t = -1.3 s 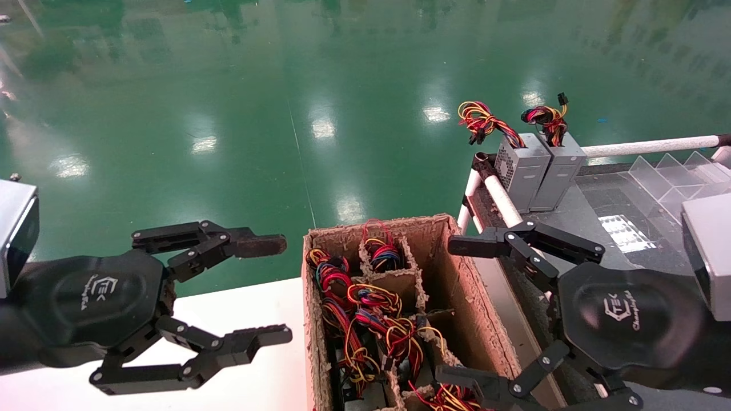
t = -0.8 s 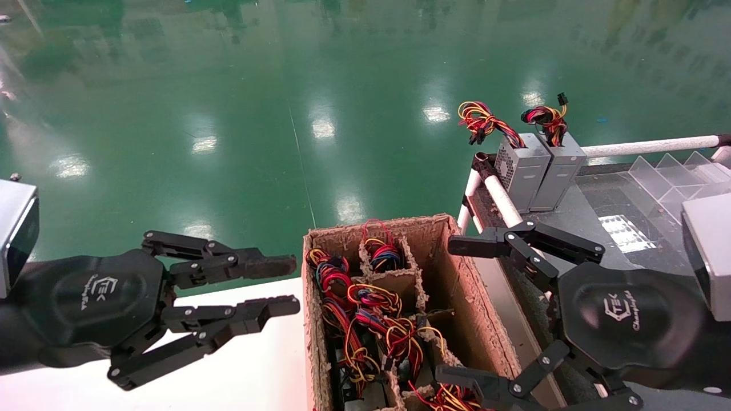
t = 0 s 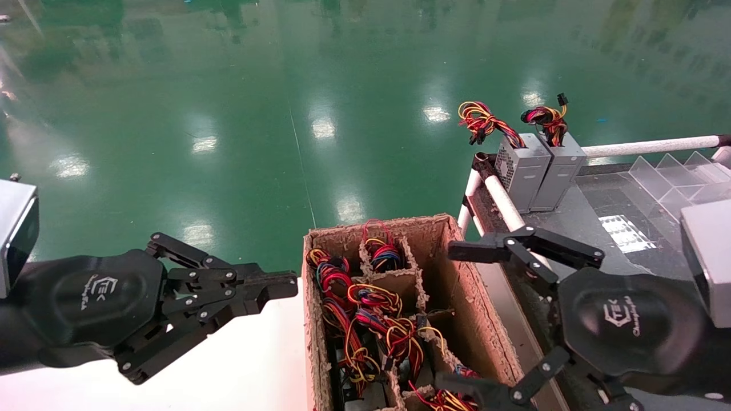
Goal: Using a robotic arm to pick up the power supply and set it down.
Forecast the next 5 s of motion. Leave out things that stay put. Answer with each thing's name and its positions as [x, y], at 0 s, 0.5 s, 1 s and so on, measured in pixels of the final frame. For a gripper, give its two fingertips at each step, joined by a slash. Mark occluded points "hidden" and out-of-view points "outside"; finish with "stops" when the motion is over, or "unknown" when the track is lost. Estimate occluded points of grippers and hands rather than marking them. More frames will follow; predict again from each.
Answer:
grey power supply with coloured cables: [455, 400] [455, 400] [455, 400] [455, 400] [455, 400] [452, 400] [462, 332] [493, 256] [597, 172] [658, 191] [654, 161]
robot's left gripper: [299, 287]/[299, 280] [298, 294]/[298, 274] [293, 317]/[292, 255] [281, 343]/[281, 238] [274, 353]/[276, 233] stops
robot's right gripper: [447, 368]/[454, 270] [481, 380]/[488, 305] outside/[482, 349] outside/[472, 372] outside/[469, 387] [461, 394]/[462, 386] [462, 316]/[463, 309] [543, 139]/[545, 132] [665, 52]/[670, 46] [724, 74]/[730, 69] [722, 56]/[728, 52]

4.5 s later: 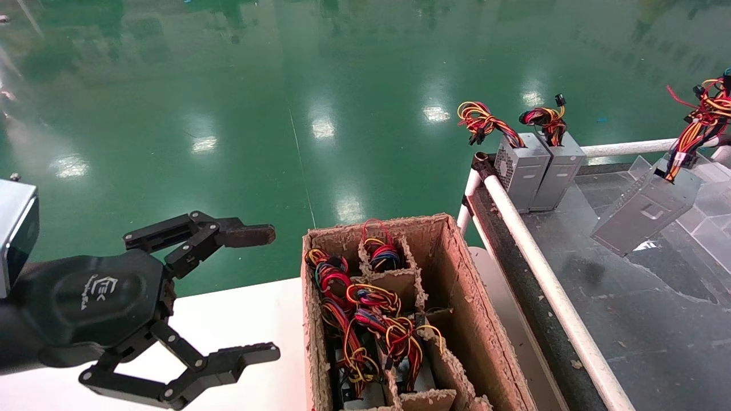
grey power supply with coloured cables: [658, 191] [654, 161] [632, 150] [597, 157] [590, 152] [589, 152] [592, 154] stops
robot's right gripper: [724, 74]/[730, 69] [722, 56]/[728, 52] [680, 57]/[685, 53] [623, 64]/[627, 61] [607, 60]/[610, 57] [603, 68]/[607, 65] [602, 71]/[611, 62] [598, 56]/[626, 34] [569, 61]/[611, 30] [529, 92]/[569, 55] [482, 166]/[511, 117]

